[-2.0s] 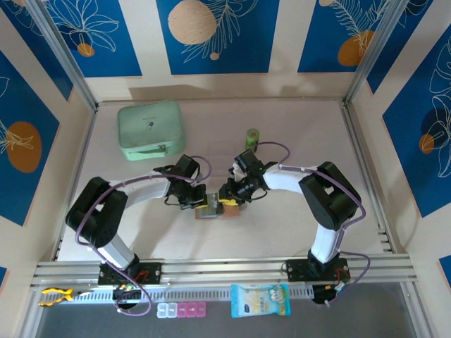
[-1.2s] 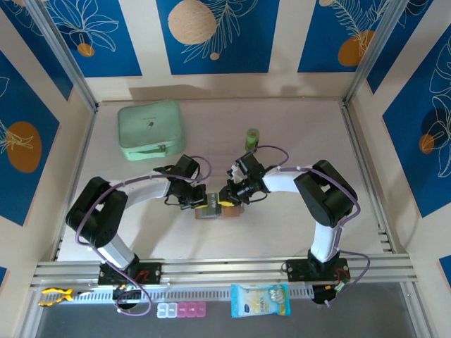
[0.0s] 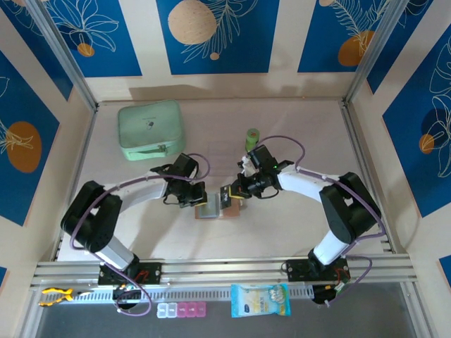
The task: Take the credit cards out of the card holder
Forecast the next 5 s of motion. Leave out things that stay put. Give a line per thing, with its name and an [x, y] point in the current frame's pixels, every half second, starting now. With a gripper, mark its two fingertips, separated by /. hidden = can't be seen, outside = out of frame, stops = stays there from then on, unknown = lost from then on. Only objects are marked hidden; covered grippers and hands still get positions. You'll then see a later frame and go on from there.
black credit card: [225, 196] [226, 178] [225, 174] [224, 170] [223, 166] [223, 164] [223, 162] [224, 165] stops
robot's left gripper: [207, 201]/[207, 201] [202, 190]/[203, 190] [195, 193]/[196, 193] [190, 189]/[191, 188] [188, 189]/[190, 188] [188, 189]/[189, 188] [188, 189]/[189, 189] [187, 190]/[188, 189] [187, 190]/[188, 189] [190, 189]/[191, 188] [195, 195]/[196, 195]
robot's right gripper: [236, 189]/[236, 189] [238, 170]/[238, 170] [237, 155]/[237, 155] [232, 151]/[232, 151] [233, 159]/[233, 158] [231, 151]/[231, 151] [234, 152]/[234, 151] [233, 159]/[233, 159] [233, 159]/[234, 156] [228, 153]/[229, 152] [222, 167]/[223, 167]

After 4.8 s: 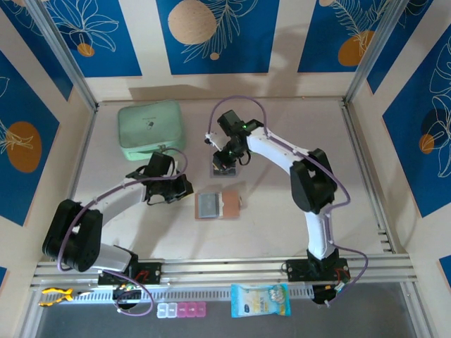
robot's left gripper: [194, 191]/[194, 190] [198, 204]/[198, 204] [198, 207]/[198, 207] [197, 207]/[198, 207] [197, 207]/[197, 207] [203, 197]/[207, 195] [208, 201]/[212, 198] [213, 200]/[218, 197] [225, 199]/[232, 194] [222, 198]/[230, 194] [199, 199]/[206, 195]
robot's right gripper: [224, 160]/[224, 159] [216, 188]/[218, 188] [211, 193]/[217, 195] [214, 196]/[220, 197] [219, 197]/[225, 198] [220, 198]/[225, 199] [220, 198]/[226, 199] [232, 185]/[237, 186] [246, 180]/[251, 182] [242, 185]/[247, 187] [222, 189]/[227, 191]

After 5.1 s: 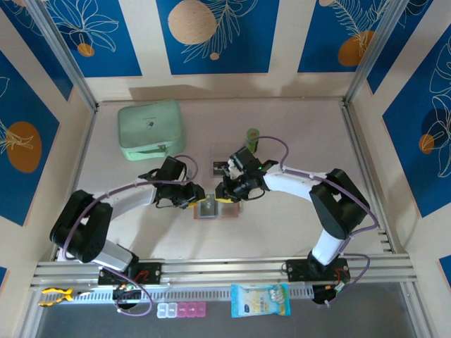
robot's left gripper: [199, 200]/[205, 197] [201, 204]/[205, 202] [201, 204]/[204, 203] [201, 204]/[203, 202] [201, 204]/[203, 202] [201, 200]/[203, 199] [206, 202]/[207, 202] stops

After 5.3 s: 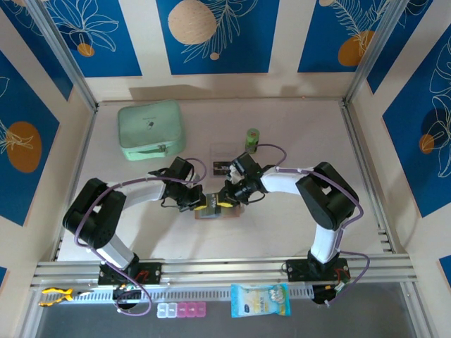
black credit card: [216, 204] [222, 202] [229, 194] [227, 181] [226, 169] [225, 163] [225, 167] stops
robot's left gripper: [207, 205]/[207, 205] [207, 205]/[207, 205] [206, 196]/[207, 196] [201, 194]/[201, 194] [198, 195]/[199, 194] [195, 195]/[197, 194] [195, 195]/[196, 194] [197, 200]/[198, 199] [199, 201]/[199, 201] [197, 204]/[197, 204] [196, 204]/[197, 204]
robot's right gripper: [223, 197]/[225, 197] [232, 194]/[233, 194] [239, 186]/[239, 186] [243, 175]/[243, 175] [239, 153]/[239, 153] [236, 155]/[236, 154] [237, 158]/[238, 155] [234, 158]/[235, 156] [222, 181]/[223, 181] [217, 189]/[221, 190] [210, 192]/[216, 194]

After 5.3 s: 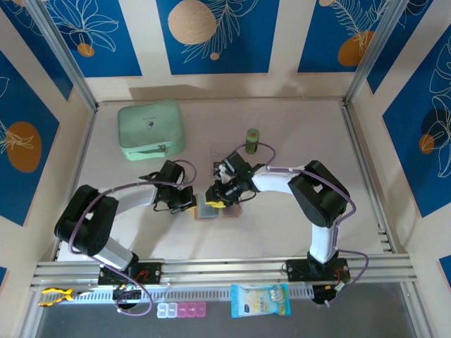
robot's left gripper: [196, 204]/[197, 204] [196, 204]/[196, 204] [198, 198]/[198, 198] [205, 199]/[207, 198] [207, 202]/[211, 199] [209, 202]/[214, 200] [211, 200]/[215, 198] [216, 198]/[221, 195] [231, 195]/[238, 191] [232, 199]/[240, 195] [213, 188]/[220, 184]
robot's right gripper: [210, 196]/[216, 198] [213, 198]/[220, 199] [215, 197]/[221, 199] [219, 198]/[223, 200] [222, 199]/[224, 200] [221, 199]/[224, 200] [225, 200]/[228, 201] [234, 189]/[237, 190] [247, 183]/[251, 185] [248, 187]/[251, 189] [236, 198]/[240, 199]

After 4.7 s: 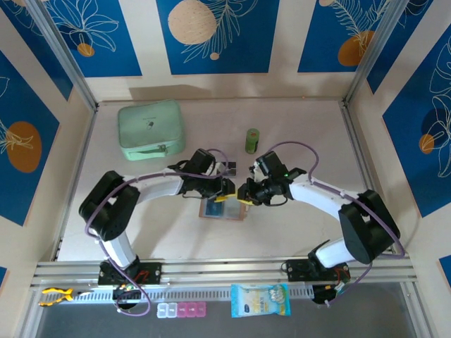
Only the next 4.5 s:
robot's left gripper: [229, 196]/[236, 192] [206, 195]/[213, 191] [204, 200]/[211, 195] [206, 200]/[208, 199] [205, 202]/[207, 201] [205, 202]/[206, 201] [203, 204]/[205, 203] [208, 196]/[209, 195] [209, 204]/[210, 204] [208, 204]/[208, 204]
robot's right gripper: [243, 192]/[247, 194] [236, 199]/[240, 200] [235, 197]/[240, 198] [232, 195]/[236, 196] [222, 193]/[227, 194] [221, 196]/[226, 197] [223, 196]/[227, 198] [223, 192]/[228, 193] [221, 193]/[226, 194] [223, 196]/[227, 197]

